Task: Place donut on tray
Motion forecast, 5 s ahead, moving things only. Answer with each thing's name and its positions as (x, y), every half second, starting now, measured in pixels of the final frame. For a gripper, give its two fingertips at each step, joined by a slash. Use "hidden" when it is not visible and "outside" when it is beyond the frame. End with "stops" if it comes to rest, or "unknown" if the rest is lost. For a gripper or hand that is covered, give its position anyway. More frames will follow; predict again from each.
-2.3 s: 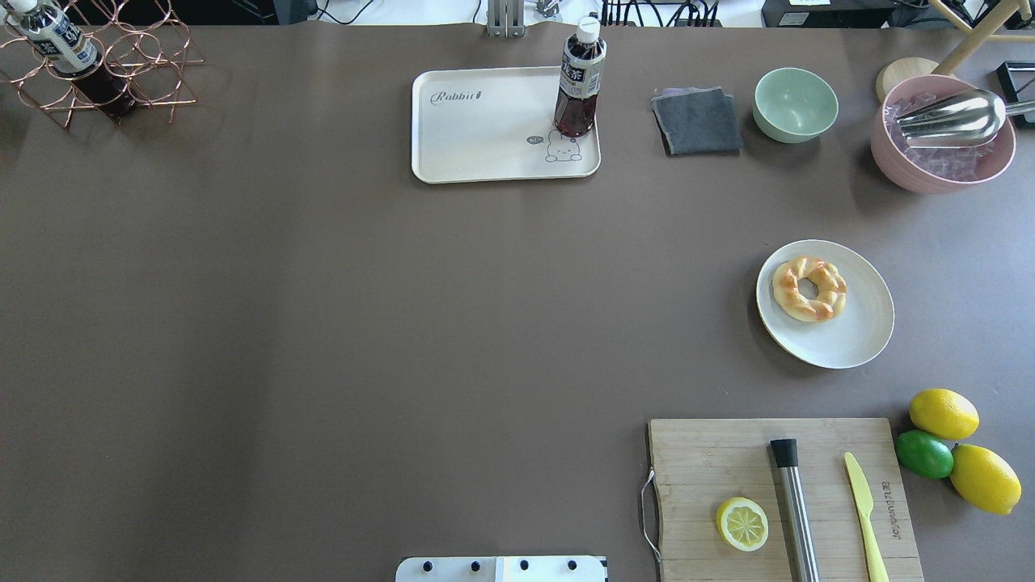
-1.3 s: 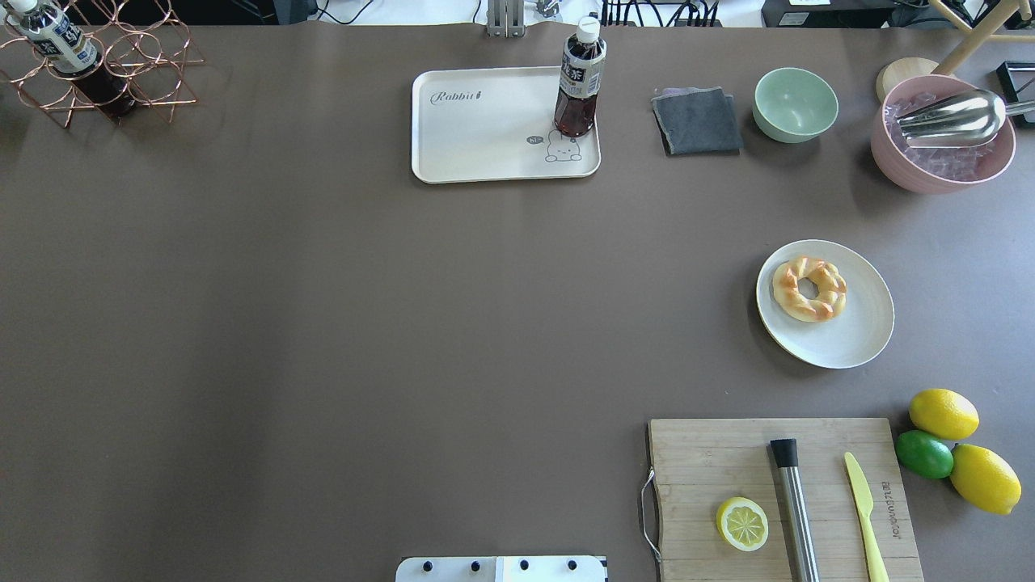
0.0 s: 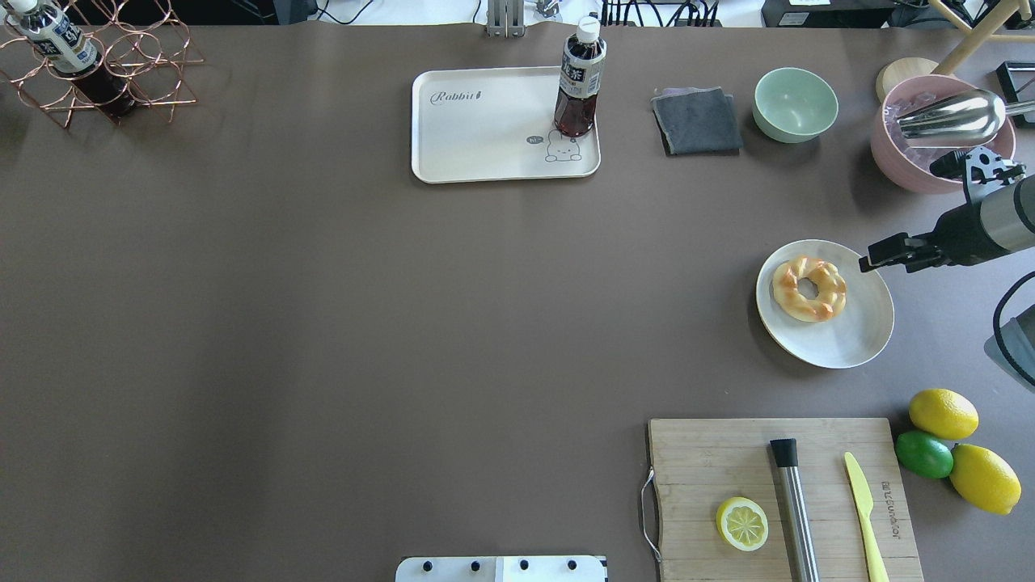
white round plate: (825, 304) (825, 304) (826, 302) (774, 281) (718, 261) (656, 254) (549, 254) (535, 255) (522, 256) (510, 259) (505, 265)
golden twisted donut: (810, 289) (810, 289) (812, 288) (760, 266) (706, 246) (646, 237) (543, 236) (530, 237) (516, 237) (505, 239) (501, 244)
robot's left gripper: outside outside outside outside outside (147, 226)/(207, 211) (317, 262)/(377, 245) (372, 265)/(433, 248) (400, 274)/(451, 259) (413, 279)/(447, 268) (432, 278)/(434, 277)
robot's right gripper: (863, 264)/(906, 265) (867, 290)/(899, 290) (873, 295)/(878, 295) (848, 280)/(850, 279) (766, 253)/(768, 253) (660, 257)/(662, 258) (606, 258)/(608, 259) (595, 258)/(597, 258) (590, 263)/(592, 264) (585, 268)/(588, 268) (577, 276)/(579, 277)

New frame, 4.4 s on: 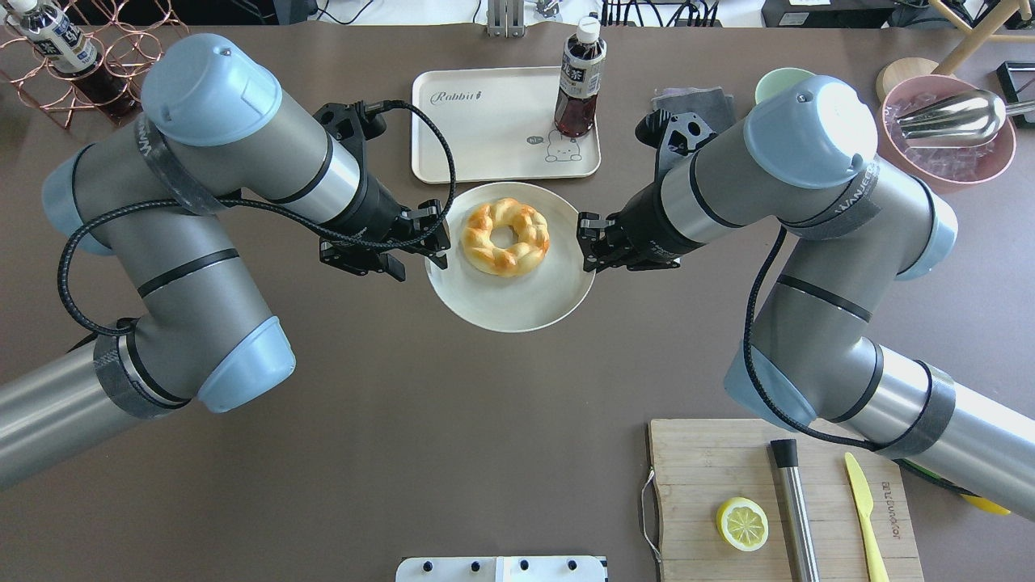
white round plate: (511, 257) (506, 263) (502, 269) (473, 219) (451, 160) (448, 126) (463, 121) (481, 120) stops
golden twisted donut: (506, 238) (502, 243) (499, 248) (473, 201) (451, 146) (447, 114) (461, 108) (479, 107) stops
robot's left gripper: (409, 276)/(447, 264) (431, 278)/(435, 277) (431, 278)/(433, 278) (410, 243)/(412, 242) (378, 175)/(379, 174) (397, 147)/(399, 146) (424, 142)/(426, 141) (430, 144)/(432, 143) (428, 149)/(441, 142) (363, 161)/(408, 144) (187, 165)/(246, 163)
robot's right gripper: (586, 266)/(589, 267) (579, 275)/(582, 275) (569, 277)/(579, 280) (584, 234)/(643, 254) (711, 218)/(770, 235) (816, 239)/(874, 246) (849, 251)/(908, 255) (852, 252)/(911, 256) (860, 259)/(918, 261) (883, 251)/(941, 249) (950, 234)/(1006, 226)

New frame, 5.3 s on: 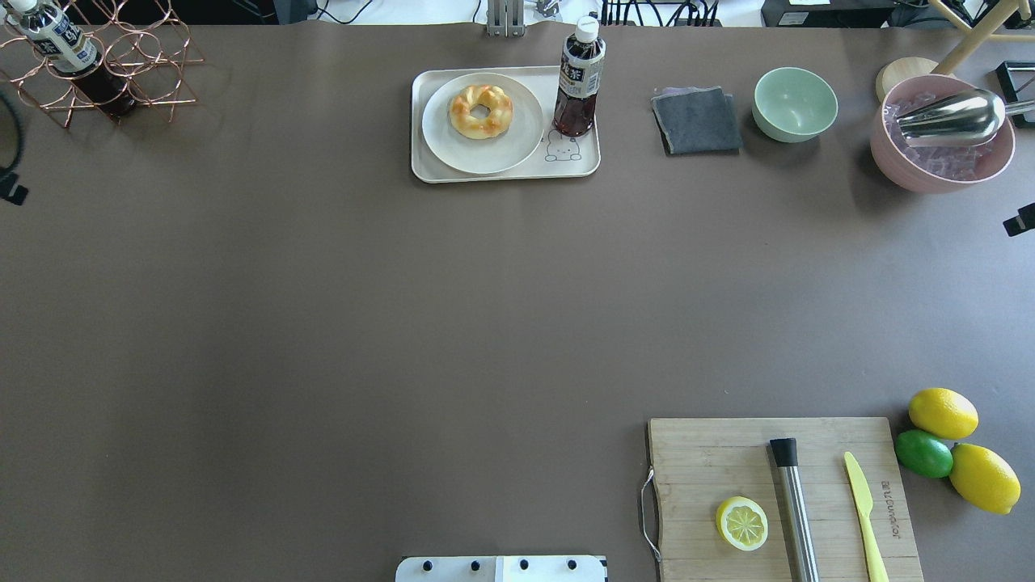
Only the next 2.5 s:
robot's left gripper: (2, 183)/(68, 197) outside outside outside stops
robot's right gripper: (1005, 230)/outside outside outside outside outside outside

